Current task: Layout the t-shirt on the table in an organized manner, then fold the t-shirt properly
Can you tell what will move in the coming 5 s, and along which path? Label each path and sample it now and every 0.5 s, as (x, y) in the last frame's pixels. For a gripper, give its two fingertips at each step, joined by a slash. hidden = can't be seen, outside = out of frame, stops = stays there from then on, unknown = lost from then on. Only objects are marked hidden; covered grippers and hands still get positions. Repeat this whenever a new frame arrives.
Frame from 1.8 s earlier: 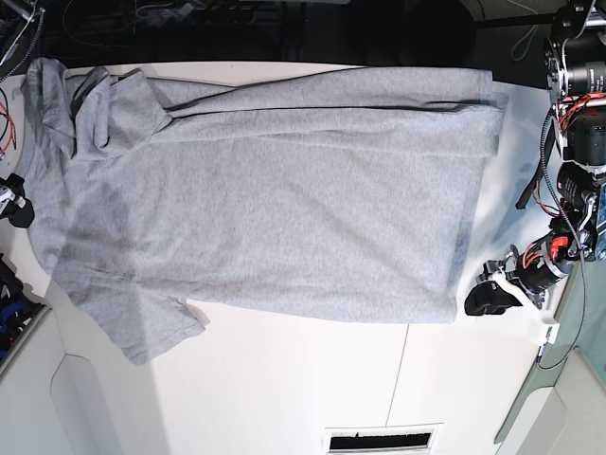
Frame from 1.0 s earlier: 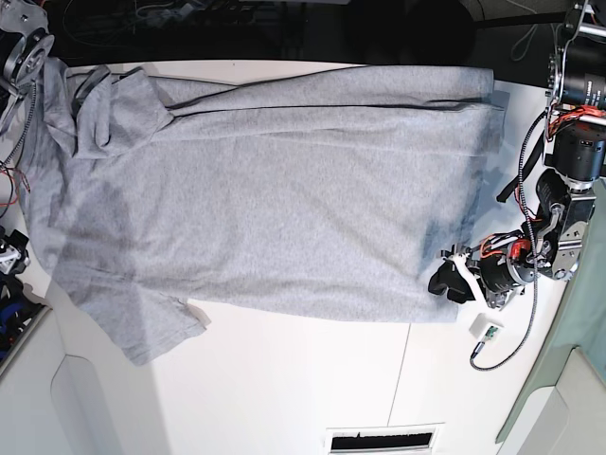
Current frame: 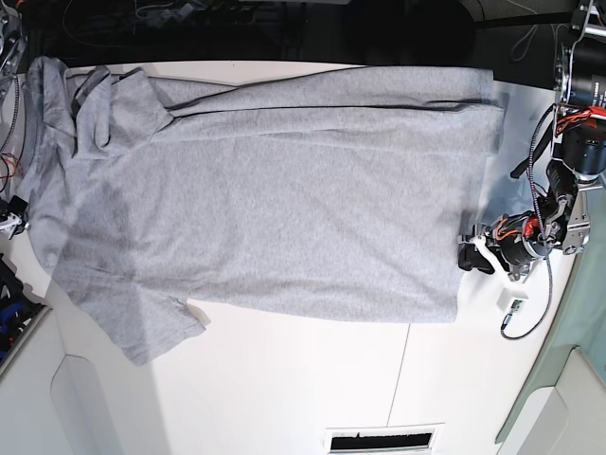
grey t-shirt: (252, 194) (250, 194) (250, 194) (251, 182) (252, 175) stops
robot's left gripper: (475, 269)/(455, 264) (445, 273)/(431, 269) (432, 281)/(431, 281) (454, 257)/(453, 257) (468, 266)/(452, 259) (468, 278)/(449, 275) (452, 277)/(434, 273) (441, 264)/(423, 259) (441, 260)/(422, 255) (441, 260)/(422, 255) (432, 255)/(430, 254)
robot's right gripper: (26, 234)/(6, 221) (62, 238)/(43, 228) (44, 245)/(43, 245) (20, 214)/(19, 213) (31, 205)/(15, 202) (33, 206)/(17, 203) (31, 223)/(15, 219) outside (54, 248)/(38, 243) (93, 256)/(75, 253) (85, 255)/(84, 254)

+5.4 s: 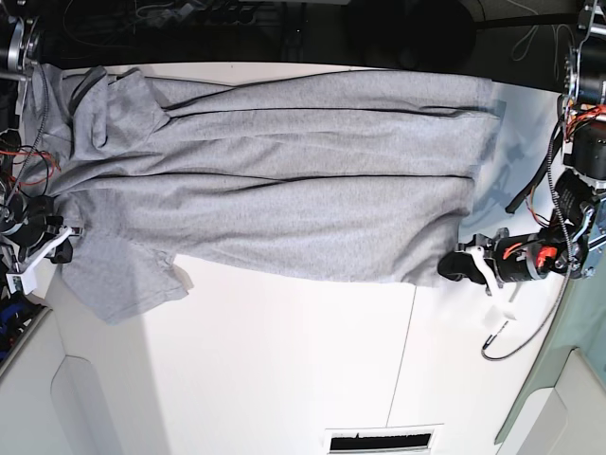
grey t-shirt: (253, 176) (256, 153) (259, 139) (259, 137) (260, 135) (260, 133) (260, 133) (261, 134) (272, 143) (221, 139) (193, 133)
robot's left gripper: (441, 267)/(440, 267) (479, 228)/(478, 227) (482, 158)/(481, 157) (461, 136)/(456, 129) (499, 193)/(482, 175) (503, 167)/(481, 155) (494, 152)/(471, 144) (448, 140)/(440, 137) (466, 177)/(464, 175) (370, 182)/(367, 179) (258, 165)/(255, 162)
robot's right gripper: (74, 262)/(73, 262) (51, 240)/(50, 240) (20, 192)/(19, 192) (77, 123)/(58, 121) (18, 162)/(18, 162) (79, 135)/(79, 135) (88, 132)/(88, 132) (88, 134)/(88, 134) (89, 136)/(89, 136) stops

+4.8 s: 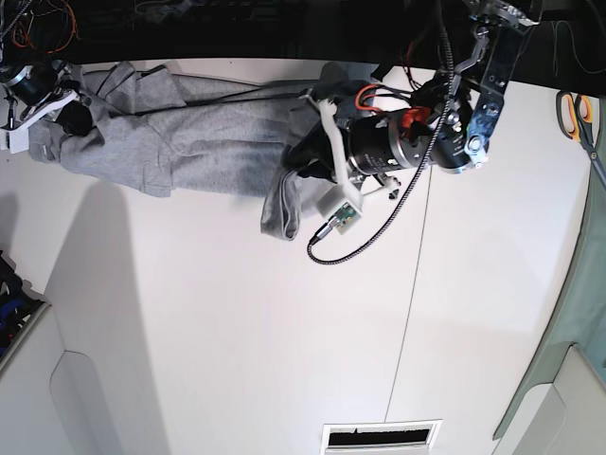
grey t-shirt: (197, 135) (187, 131) (186, 132) (190, 129) (193, 127) (178, 141) (175, 155) (212, 142) (276, 114) (272, 117) (262, 125)
robot's left gripper: (289, 167)/(286, 163) (219, 157)/(197, 135) (181, 148)/(160, 123) (178, 159)/(156, 136) (261, 202)/(237, 186) (355, 205)/(331, 191) (366, 190)/(343, 176) (374, 194)/(350, 180) (404, 217)/(379, 208) (428, 179)/(414, 172) (408, 92)/(408, 91)
robot's right gripper: (88, 139)/(88, 139) (92, 148)/(84, 145) (21, 175)/outside (42, 125)/(19, 115) (81, 138)/(62, 129) (48, 171)/(46, 171) (49, 228)/(47, 227) (175, 199)/(173, 200) (312, 125)/(288, 140) (311, 159)/(285, 177) (303, 170)/(276, 188)

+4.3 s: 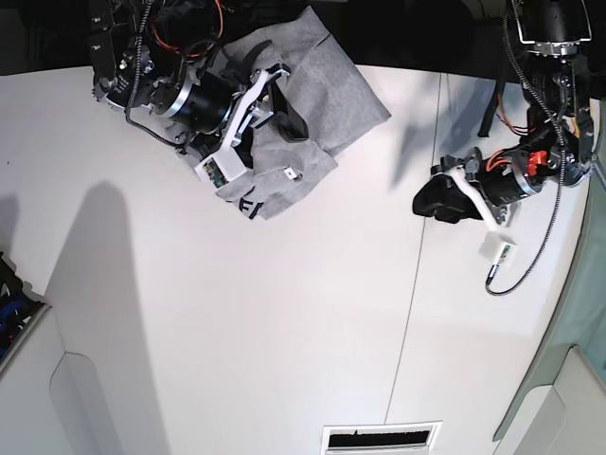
grey t-shirt: (276, 114) (266, 122) (256, 129) (246, 138) (237, 149) (235, 152) (248, 141) (249, 141) (250, 140) (250, 140) (246, 157)
robot's left gripper: (433, 219)/(409, 211) (412, 111)/(405, 107) (359, 86)/(358, 86) (320, 129)/(319, 129) (319, 163)/(318, 162) (316, 157)/(315, 156) (315, 157)/(315, 156) (317, 181)/(316, 180) (332, 219)/(331, 219) (262, 71)/(262, 70) (286, 122)/(286, 121)
robot's right gripper: (311, 139)/(285, 157) (307, 168)/(280, 187) (301, 157)/(275, 176) (329, 119)/(305, 136) (325, 139)/(304, 154) (238, 193)/(238, 193) (316, 139)/(316, 139) (339, 195)/(339, 195) (219, 264)/(219, 264) (231, 254)/(231, 254) (240, 239)/(240, 239)

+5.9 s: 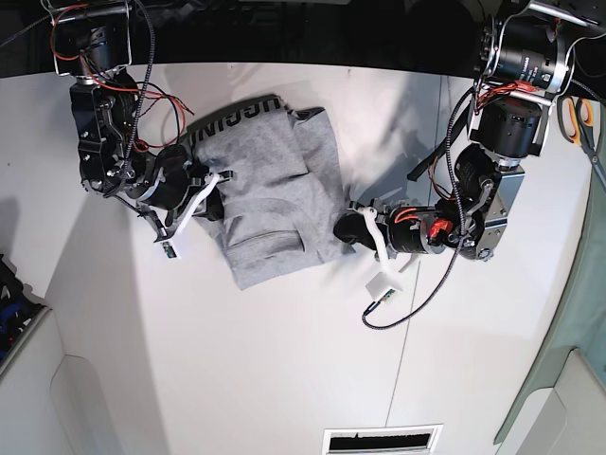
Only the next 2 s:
robot's left gripper: (336, 232)/(336, 232) (348, 245)/(347, 245) (380, 69)/(379, 68) outside unknown
robot's right gripper: (231, 213)/(230, 213) (167, 251)/(167, 251) (125, 126)/(125, 126) outside unknown

